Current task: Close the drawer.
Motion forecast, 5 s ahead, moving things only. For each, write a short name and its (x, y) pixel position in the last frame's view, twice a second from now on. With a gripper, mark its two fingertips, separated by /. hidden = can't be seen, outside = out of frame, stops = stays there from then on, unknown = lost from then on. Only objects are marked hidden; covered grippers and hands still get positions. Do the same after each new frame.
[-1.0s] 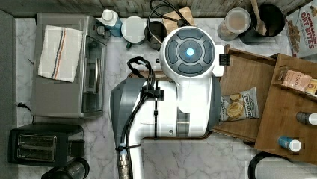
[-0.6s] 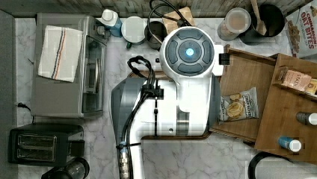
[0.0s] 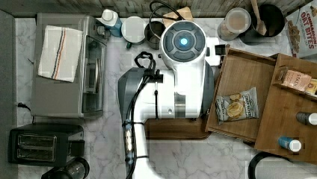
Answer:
wooden drawer with black handle: (241, 95) (241, 95) (241, 95) (241, 95) (241, 95) (241, 95) (242, 95) (246, 96) (257, 99) (268, 102) (279, 105)
gripper: (182, 65)/(179, 61) (184, 63)/(179, 61) (189, 64)/(185, 62) (191, 66)/(187, 65) (196, 66)/(192, 65) (195, 73)/(192, 71) (200, 80)/(196, 78) (203, 81)/(199, 80) (212, 83)/(208, 83) (237, 89)/(233, 88) (251, 94)/(247, 92)

